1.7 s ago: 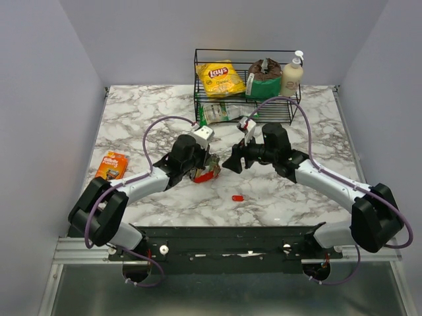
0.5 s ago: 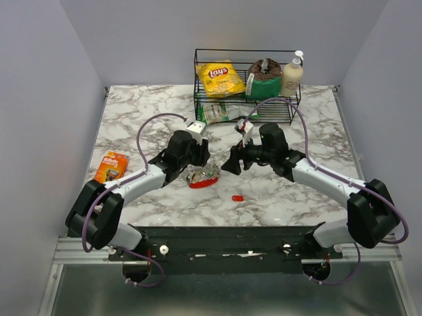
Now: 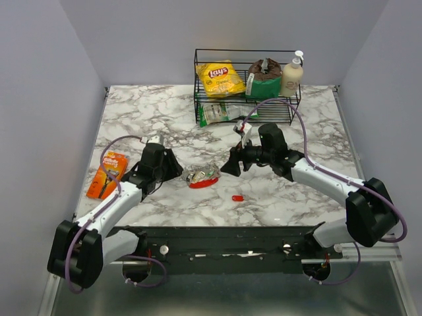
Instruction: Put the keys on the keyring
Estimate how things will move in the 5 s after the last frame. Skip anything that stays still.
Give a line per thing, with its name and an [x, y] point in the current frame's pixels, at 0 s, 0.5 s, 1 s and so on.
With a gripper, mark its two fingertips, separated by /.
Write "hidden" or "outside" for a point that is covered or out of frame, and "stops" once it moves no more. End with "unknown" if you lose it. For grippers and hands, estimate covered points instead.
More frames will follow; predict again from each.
robot's left gripper: [173, 170]/[182, 167] [170, 188]/[174, 184] [175, 175]/[182, 173] [179, 179]/[186, 180] [180, 175]/[187, 177] [183, 176]/[185, 177] [184, 174]/[185, 174] [172, 163]/[177, 162] [178, 165]/[182, 164] [150, 149]/[155, 143] [142, 142]/[146, 135]
robot's right gripper: [221, 169]/[229, 159] [220, 170]/[228, 160] [217, 168]/[225, 159] [218, 165]/[227, 158] [219, 165]/[228, 158] [220, 164]/[229, 158] [220, 164]/[229, 158] [219, 164]/[228, 157] [214, 162]/[222, 155] [183, 160]/[191, 151] [179, 167]/[184, 162]

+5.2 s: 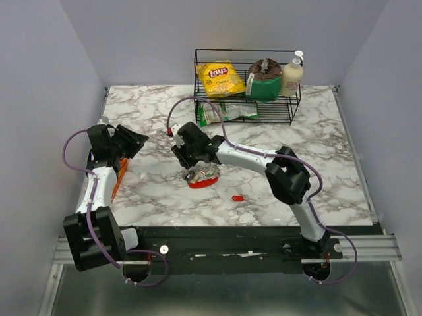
metal keyring holder with red handle and keys: [202, 176] [202, 176] [202, 175] [198, 171] [197, 173] [203, 172] [208, 172] [211, 172] [212, 172] [218, 176] [216, 181]
robot's left gripper: [142, 142]/[147, 136] [142, 142]/[147, 136] [142, 143]/[147, 137] [146, 143]/[151, 137] [174, 140]/[179, 139] [196, 147]/[200, 149] [200, 154]/[203, 159] [203, 156]/[206, 163] [206, 156]/[208, 161] [211, 160]/[211, 160] [211, 166]/[211, 166]
robot's right gripper: [181, 165]/[186, 160] [183, 168]/[187, 165] [185, 170]/[185, 170] [185, 164]/[185, 164] [190, 164]/[190, 164] [202, 164]/[202, 164] [208, 161]/[208, 161] [208, 159]/[208, 159] [208, 160]/[208, 160] [210, 159]/[210, 159] [210, 164]/[210, 163]

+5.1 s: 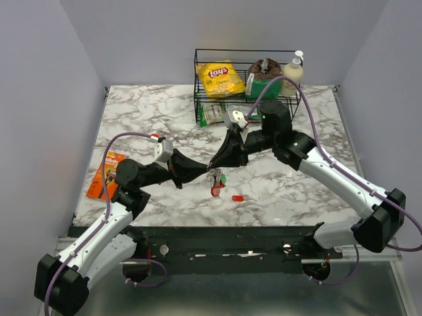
metal keyring holder with red handle and keys: [216, 182] [215, 182] [217, 180] [217, 180] [219, 178] [215, 177] [209, 178] [211, 182] [202, 185] stops
robot's left gripper: [211, 167]/[211, 167] [210, 168]/[210, 168] [210, 164]/[211, 169] [212, 162]/[213, 166] [214, 162]/[214, 162] [212, 162]/[212, 162] [205, 165]/[205, 165] [209, 171]/[209, 171] [200, 176]/[200, 176] stops
robot's right gripper: [210, 164]/[210, 162] [212, 164]/[212, 164] [213, 163]/[213, 163] [213, 163]/[213, 163] [214, 162]/[214, 162] [214, 165]/[212, 156] [223, 170]/[223, 148] [225, 176]/[231, 158] [233, 189]/[243, 182] [238, 197]/[244, 194] [240, 195]/[242, 194]

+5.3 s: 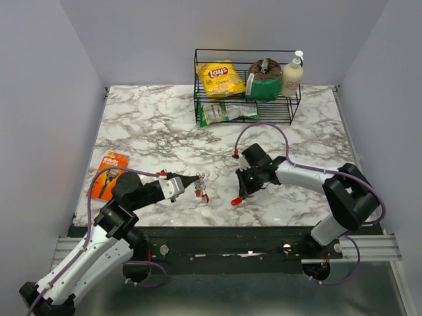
robot's right gripper: [240, 195]/[240, 195] [236, 186]/[240, 183] [234, 198]/[247, 192] [236, 195]/[236, 195] [241, 191]/[241, 191] [238, 204]/[252, 198] [235, 203]/[238, 202] [231, 193]/[231, 193] [225, 197]/[232, 190] [224, 200]/[228, 195] [224, 203]/[228, 199]

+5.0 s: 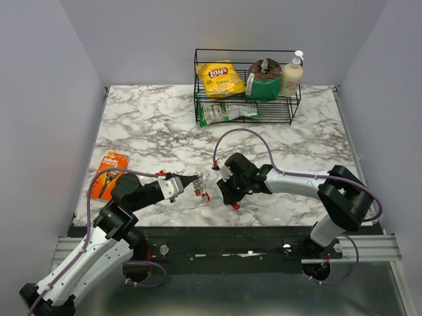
key with red tag: [234, 205] [236, 204] [233, 200] [229, 194] stops
robot's right gripper: [224, 203]/[228, 199] [228, 201]/[230, 199] [225, 194]/[225, 194] [218, 191]/[224, 187] [218, 190]/[224, 185] [218, 191]/[224, 188] [220, 192]/[224, 190] [223, 190]/[223, 190] [223, 183]/[223, 183] [220, 187]/[225, 183] [216, 199]/[226, 191]

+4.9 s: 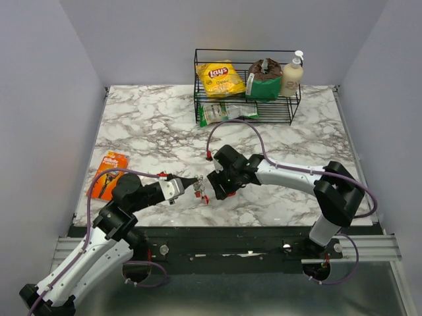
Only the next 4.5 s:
metal keyring holder with red handle and keys: [200, 190] [199, 190] [199, 190] [199, 191] [200, 193] [201, 190] [202, 184] [203, 183] stops
key with red tag: [228, 192] [228, 192] [228, 192] hidden hidden [220, 173] [213, 177] [210, 176] stops
robot's right gripper: [217, 197]/[227, 190] [219, 196]/[227, 191] [223, 193]/[223, 193] [224, 182]/[224, 182] [219, 164]/[219, 164] [216, 169]/[216, 169] [210, 168]/[210, 168] stops

